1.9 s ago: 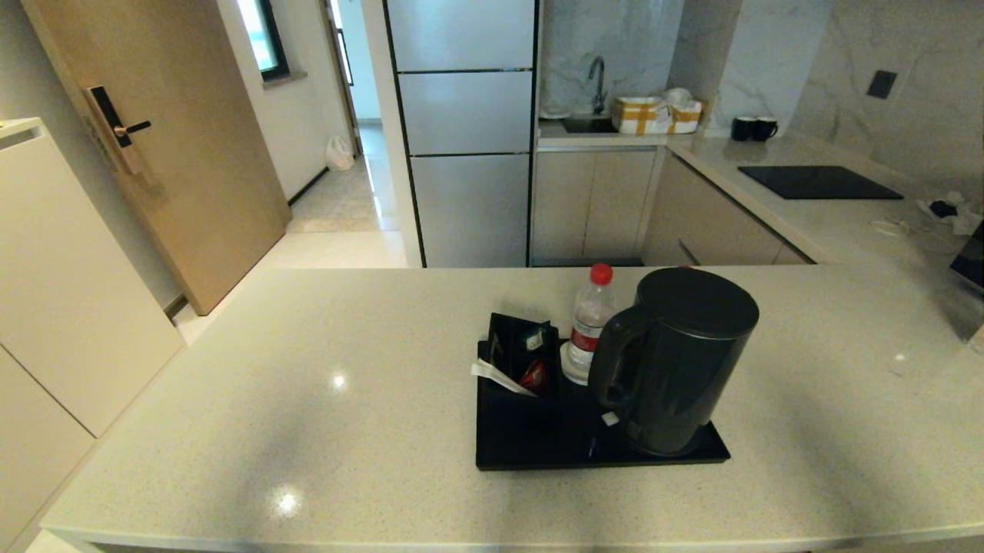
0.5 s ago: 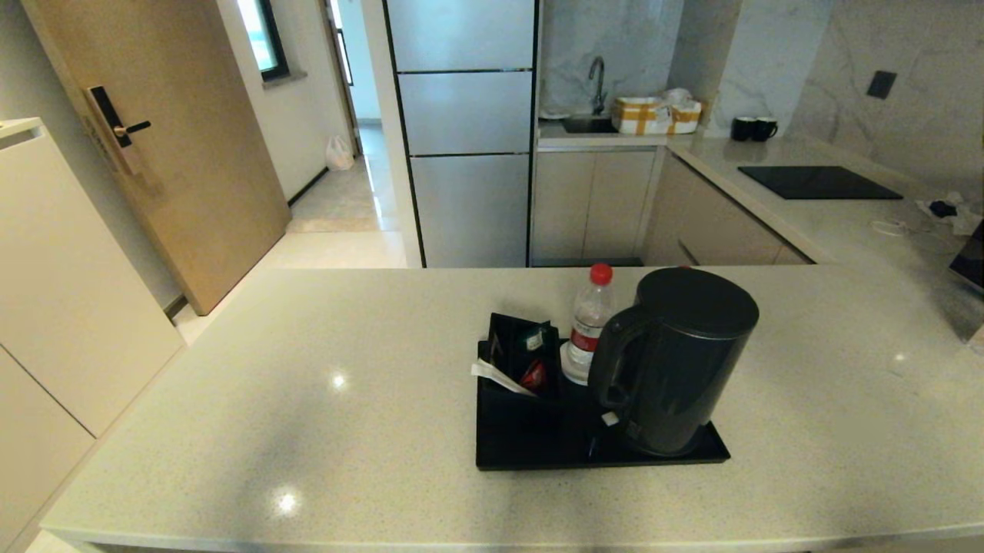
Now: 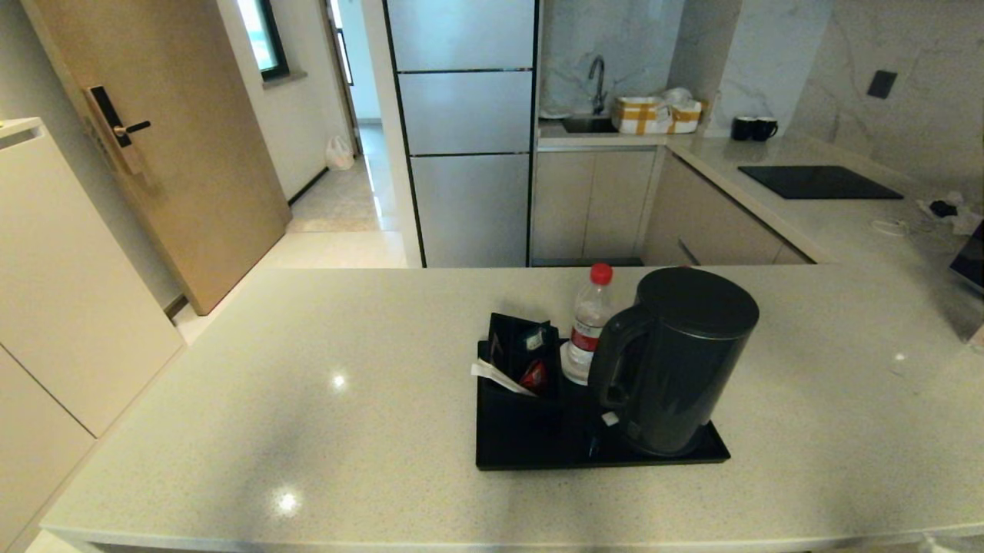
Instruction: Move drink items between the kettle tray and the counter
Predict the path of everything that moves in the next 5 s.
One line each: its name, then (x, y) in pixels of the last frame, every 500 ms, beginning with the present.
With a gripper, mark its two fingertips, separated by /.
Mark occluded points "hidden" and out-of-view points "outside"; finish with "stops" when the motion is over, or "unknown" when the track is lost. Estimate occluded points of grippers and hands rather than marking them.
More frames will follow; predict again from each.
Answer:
robot's right gripper: (916, 545)/(917, 543) (714, 428)/(715, 427) (625, 425)/(653, 406) (582, 421)/(632, 394) (567, 392)/(624, 370) (564, 372)/(624, 352) (553, 396)/(615, 373) (545, 380)/(609, 363) (541, 380)/(605, 363) (550, 376)/(595, 364) (570, 377)/(583, 373)

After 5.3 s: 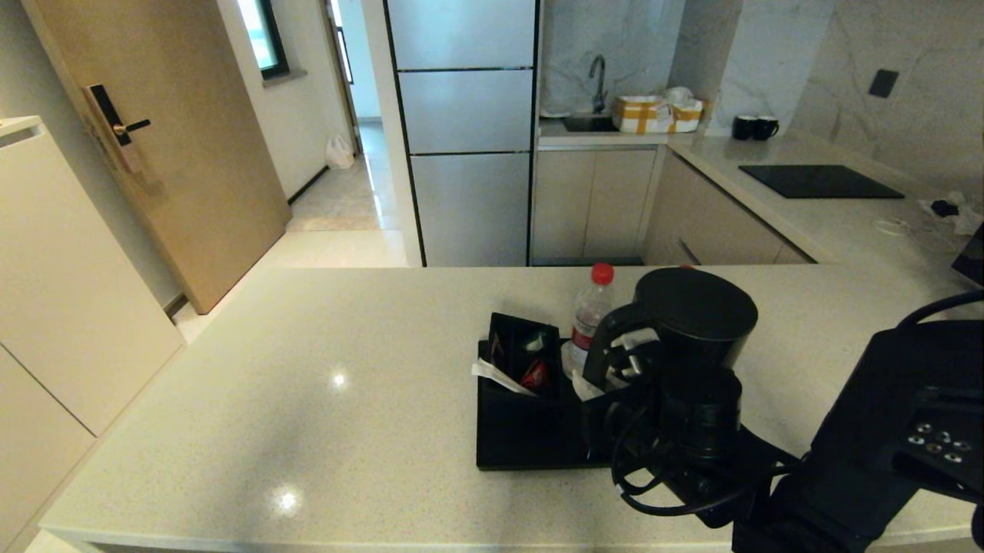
black electric kettle: (675, 359) (688, 356) (702, 353) (707, 352) (690, 346) (732, 326) (849, 314) (890, 316) (930, 318) (910, 327) (904, 331)
robot's right gripper: (577, 379)/(590, 375) (596, 367)/(609, 362) (611, 358)/(625, 353) (614, 354)/(628, 349) (587, 358)/(601, 350) (615, 336)/(629, 329) (731, 298)/(747, 294) (818, 290)/(837, 288) (844, 281)/(862, 280) (820, 293)/(836, 292) (812, 307)/(827, 306)

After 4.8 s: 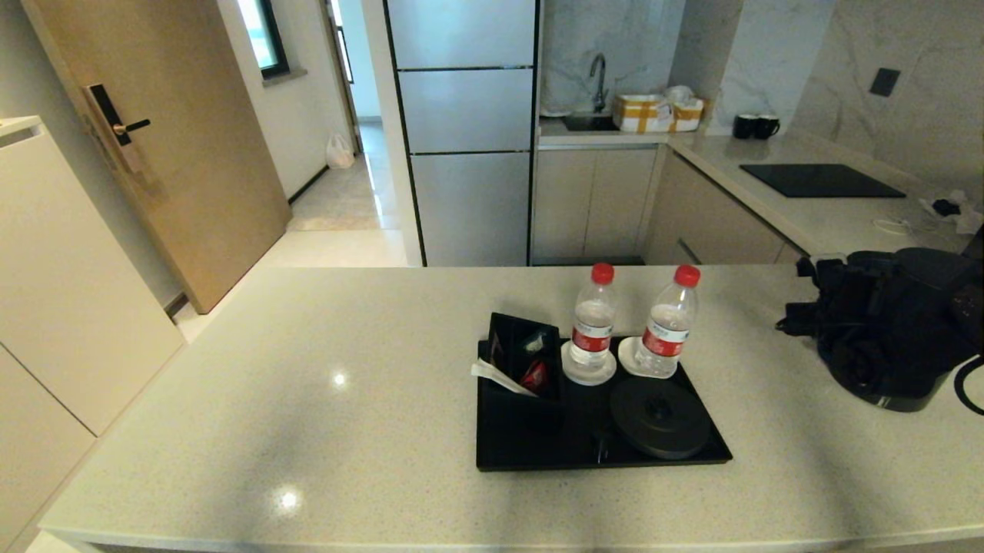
robot's right gripper: (814, 302)/(829, 302) (806, 308)/(841, 307) (802, 302)/(863, 301) (808, 308)/(882, 310) (805, 310)/(886, 312) (798, 296)/(868, 293) (806, 310)/(809, 310) (770, 381)/(773, 380) (670, 349)/(672, 348) (634, 366)/(639, 365) (597, 362)/(641, 354)

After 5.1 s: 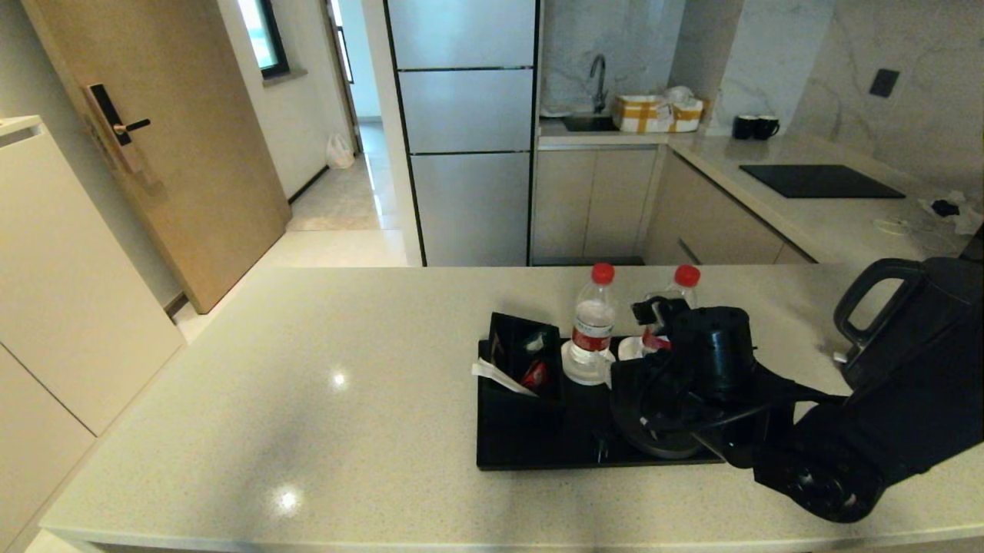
water bottle with red cap: (592, 323) (592, 323) (592, 323) (594, 321) (597, 318) (604, 308) (626, 277) (707, 241) (866, 266) (923, 321) (961, 397)
robot's right gripper: (598, 359)/(643, 351) (585, 348)/(639, 339) (571, 331)/(626, 322) (568, 321)/(622, 315) (572, 324)/(610, 318) (583, 312)/(609, 308) (591, 287)/(622, 282) (659, 246)/(700, 239) (810, 277)/(863, 279) (886, 302)/(941, 313) (959, 364)/outside

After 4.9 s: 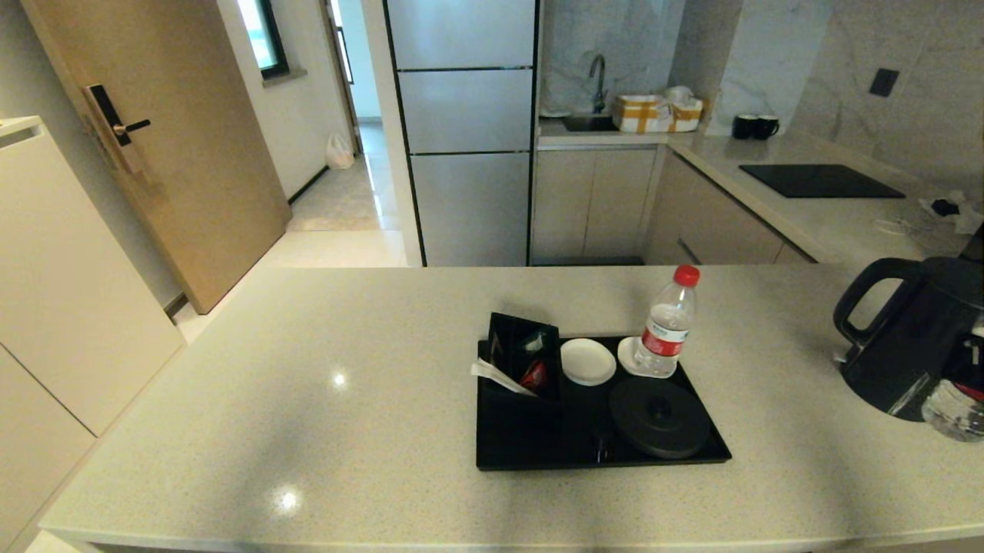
water bottle with red cap: (962, 392) (958, 411) (967, 430) (966, 439) (966, 444) stops
robot's right gripper: (951, 353)/outside (950, 378)/outside (977, 393)/outside (972, 417)/outside (976, 421)/outside (977, 420)/outside (965, 412)/outside (957, 407)/outside (930, 401)/outside (873, 358)/outside (912, 286)/(958, 285)

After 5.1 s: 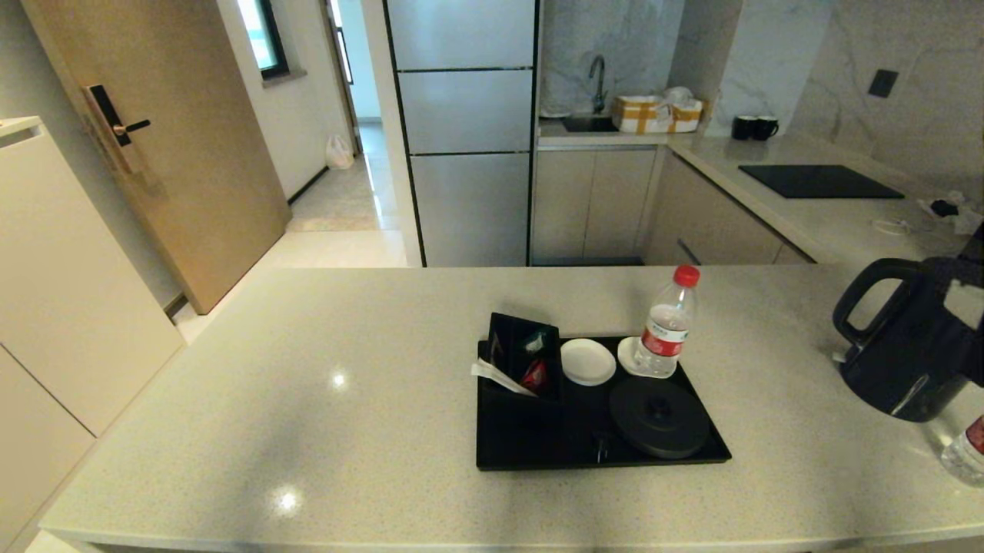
robot's right gripper: (937, 293)/(956, 293) outside outside outside outside outside stops

